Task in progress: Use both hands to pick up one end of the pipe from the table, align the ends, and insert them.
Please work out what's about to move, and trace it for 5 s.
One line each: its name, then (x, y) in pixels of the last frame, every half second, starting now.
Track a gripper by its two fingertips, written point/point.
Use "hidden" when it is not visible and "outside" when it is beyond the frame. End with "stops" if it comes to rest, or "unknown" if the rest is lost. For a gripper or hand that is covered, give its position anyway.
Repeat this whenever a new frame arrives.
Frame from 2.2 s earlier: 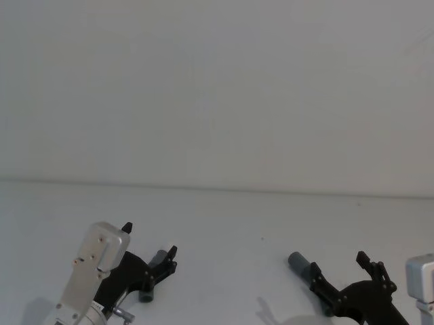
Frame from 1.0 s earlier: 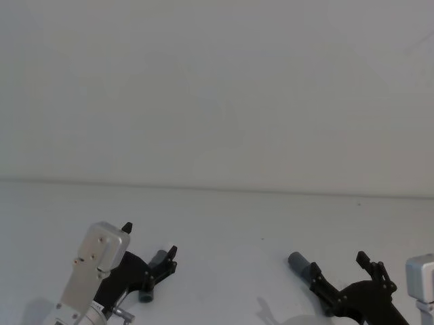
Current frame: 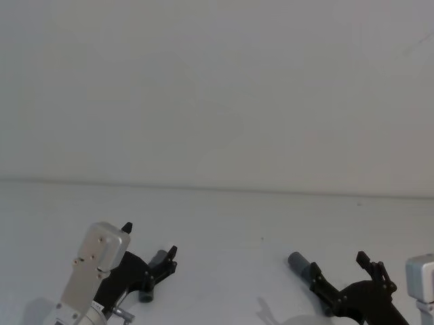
left gripper: (130, 223)/(175, 247) (131, 226)/(177, 247) (133, 229)/(179, 248) (132, 243)/(178, 257) (127, 258)/(174, 268) (123, 261)/(169, 271) (121, 260)/(166, 269) (124, 255)/(167, 266) (127, 250)/(169, 261) (130, 250)/(171, 260) (134, 250)/(174, 259)

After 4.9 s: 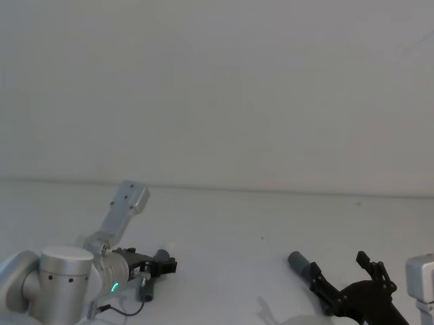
left gripper: (132, 249)/(173, 259) (139, 251)/(178, 262) (145, 254)/(174, 263) (150, 258)/(169, 263) stops
right gripper: (313, 263)/(360, 253) (313, 263)/(360, 253) (313, 263)/(360, 253) (313, 263)/(360, 253) (310, 263)/(356, 251) (300, 262)/(345, 245) (293, 264)/(334, 244) (296, 264)/(335, 248) (295, 268)/(334, 255) (296, 272)/(334, 260) (296, 275)/(334, 263)

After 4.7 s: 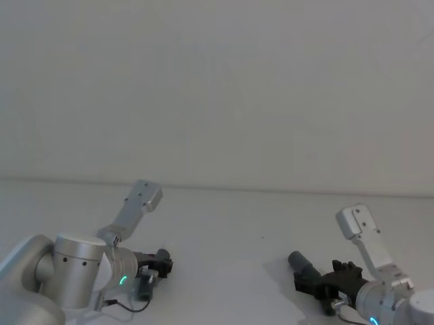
gray hose with white connector: (154, 272) (154, 272) (154, 272) (154, 272) (154, 272) (154, 272) (154, 272) (160, 262) (169, 246) (181, 238) (191, 242)
left gripper: (152, 259)/(167, 263) (152, 259)/(167, 263) (152, 259)/(167, 263) (152, 259)/(167, 263) (152, 259)/(167, 263) (152, 259)/(167, 263) (152, 259)/(168, 263) (159, 250)/(175, 256) (170, 234)/(185, 241) (184, 224)/(198, 235) (199, 228)/(210, 241)
right gripper: (296, 274)/(334, 261) (295, 276)/(333, 264) (296, 277)/(332, 266) (300, 278)/(328, 268) (307, 279)/(322, 272) stops

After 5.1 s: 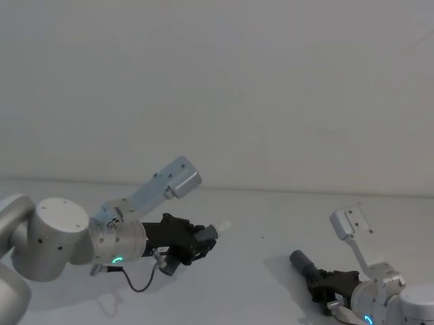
gray hose with white connector: (193, 243) (185, 257) (182, 259) (183, 261) (187, 264) stops
gray corrugated hose: (315, 280) (315, 280) (315, 280) (315, 280) (315, 280) (315, 280) (311, 275) (313, 273) (312, 279) (311, 285) (309, 287)
left gripper: (201, 229)/(213, 243) (198, 241)/(206, 259) (197, 244)/(203, 264) (201, 247)/(205, 268) (205, 251)/(209, 273) (207, 253)/(210, 274) stops
right gripper: (309, 280)/(321, 272) (309, 280)/(321, 272) (309, 280)/(321, 272) (309, 280)/(321, 272) (309, 280)/(321, 272) (309, 280)/(321, 272) (304, 272)/(317, 265) (302, 272)/(314, 261) (302, 280)/(311, 266) (302, 288)/(308, 271) (301, 292)/(306, 272)

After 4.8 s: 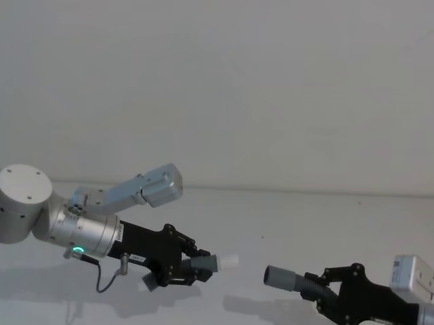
gray corrugated hose: (310, 289) (308, 285) (307, 281) (302, 276) (299, 277) stops
left gripper: (208, 253)/(211, 275) (209, 253)/(212, 274) (210, 252)/(212, 274) (212, 253)/(214, 275) (213, 252)/(214, 274) (214, 253)/(215, 274) (214, 254)/(214, 276) (214, 254)/(214, 276) (215, 254)/(215, 276) stops
right gripper: (302, 293)/(307, 274) (300, 290)/(304, 270) (298, 286)/(302, 265) (295, 283)/(298, 262) (292, 283)/(294, 263) (289, 284)/(292, 263) stops

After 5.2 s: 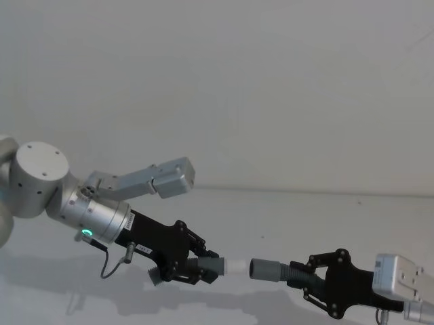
gray hose with white connector: (197, 266) (198, 265) (201, 264) (203, 265) (204, 266) (205, 267) (206, 268) (207, 269) (206, 270) (204, 270) (201, 268)
gray corrugated hose: (296, 276) (296, 276) (296, 276) (297, 277) (297, 277) (298, 279) (299, 284) (300, 287) (300, 285) (299, 282) (298, 279)
left gripper: (218, 255)/(217, 276) (219, 254)/(218, 276) (222, 253)/(220, 274) (224, 255)/(223, 275) (225, 256)/(224, 277) (226, 257)/(224, 278) (227, 258)/(226, 279) (228, 258)/(226, 280) (227, 260)/(226, 281) (225, 259)/(224, 281) (222, 258)/(221, 279)
right gripper: (288, 284)/(291, 263) (288, 284)/(291, 263) (288, 284)/(291, 263) (288, 284)/(291, 263) (288, 284)/(292, 263) (289, 285)/(292, 265) (290, 291)/(292, 270) (291, 293)/(293, 272) (290, 292)/(293, 271) (290, 288)/(293, 267) (290, 287)/(292, 266)

